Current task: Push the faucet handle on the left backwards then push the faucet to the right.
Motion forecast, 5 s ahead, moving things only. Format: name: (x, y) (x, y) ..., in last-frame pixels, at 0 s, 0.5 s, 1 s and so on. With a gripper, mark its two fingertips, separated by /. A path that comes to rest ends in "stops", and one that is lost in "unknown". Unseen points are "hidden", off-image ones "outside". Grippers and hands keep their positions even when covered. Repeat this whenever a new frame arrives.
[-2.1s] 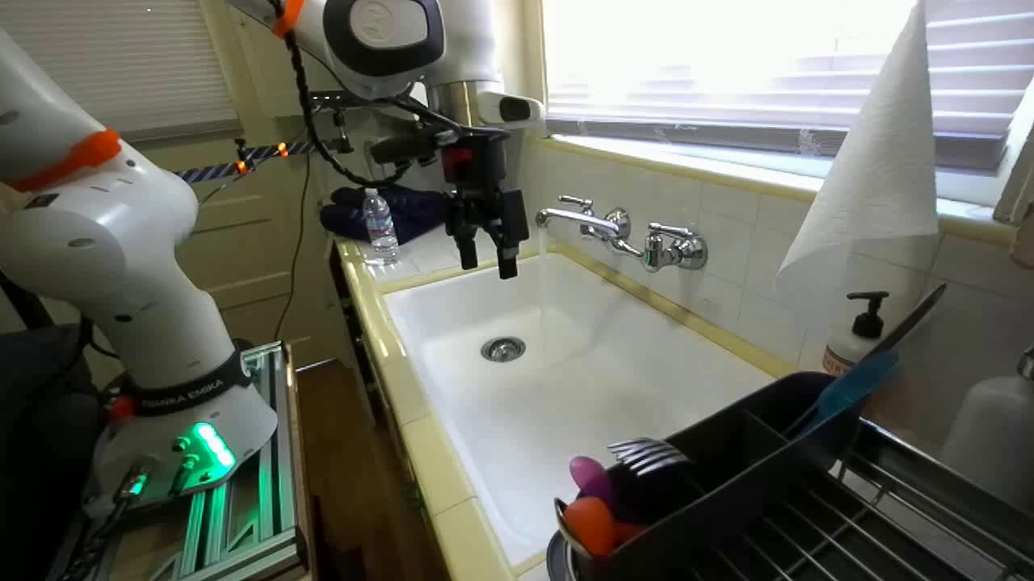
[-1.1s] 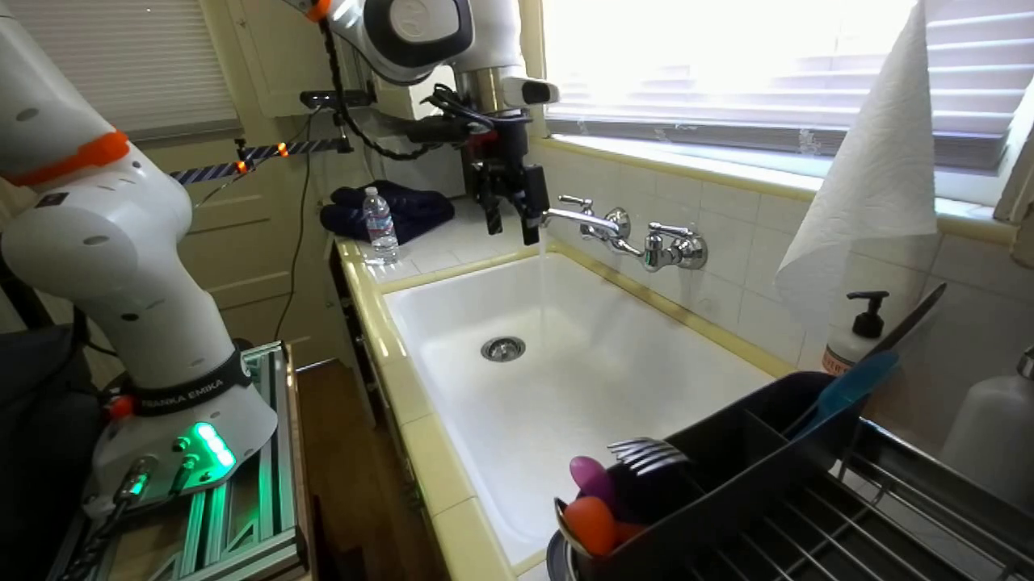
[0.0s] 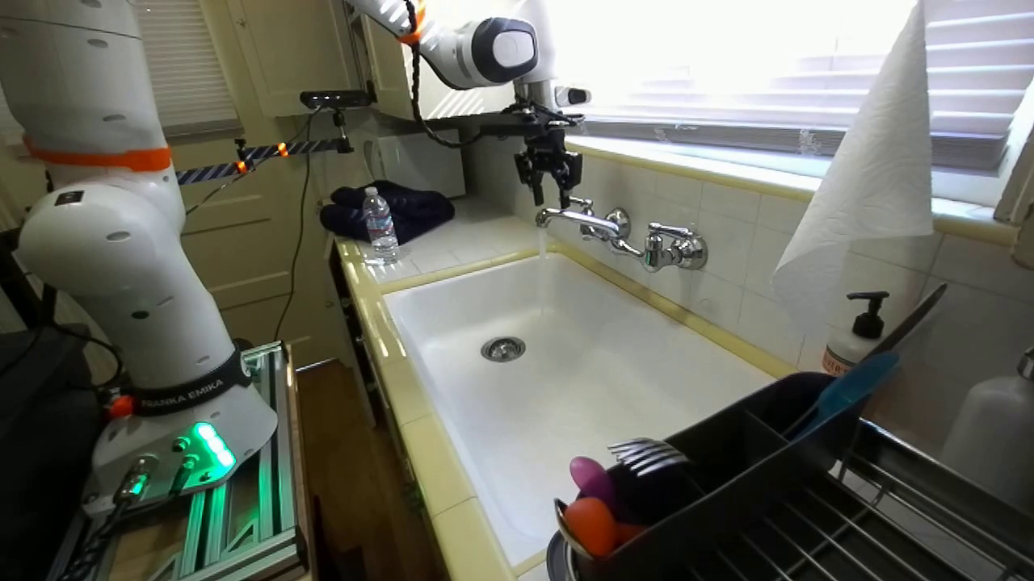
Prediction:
gripper: (566, 208)/(540, 205) (557, 211)/(553, 210) (561, 211)/(560, 211) (565, 210)/(564, 210) (569, 209)/(569, 209) (569, 209)/(569, 209) (569, 208)/(568, 208) (561, 204)/(561, 204) (551, 202)/(551, 202) (553, 198)/(538, 193) (569, 190)/(544, 181)

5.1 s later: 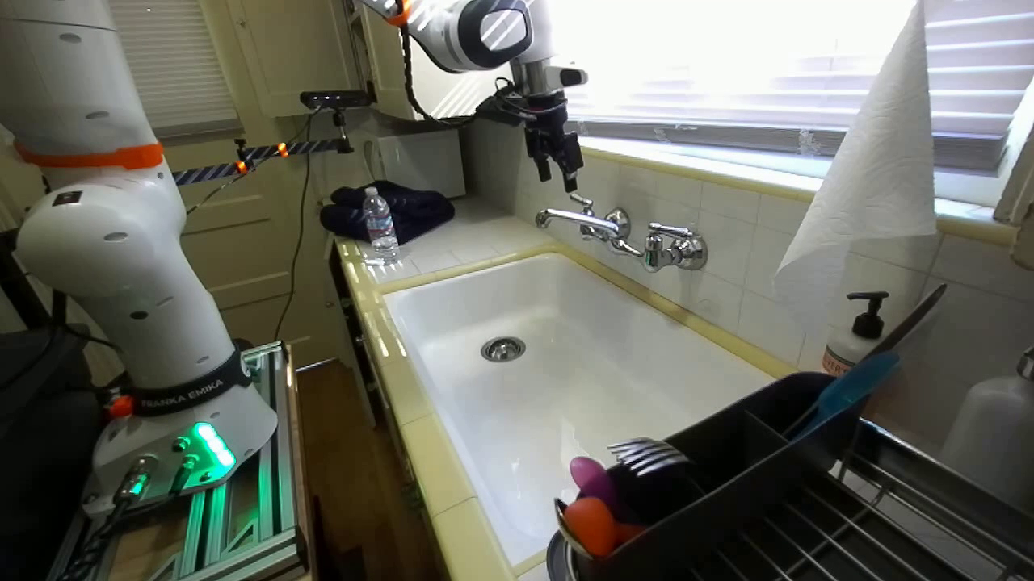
gripper: (571, 191)/(547, 182) (575, 213)/(563, 206) (575, 221)/(556, 209) (569, 230)/(551, 218) (572, 230)/(554, 218) (572, 233)/(554, 221) (574, 236)/(555, 224) (580, 238)/(556, 226) (581, 239)/(555, 227) (579, 238)/(553, 227) (573, 225)/(547, 215)

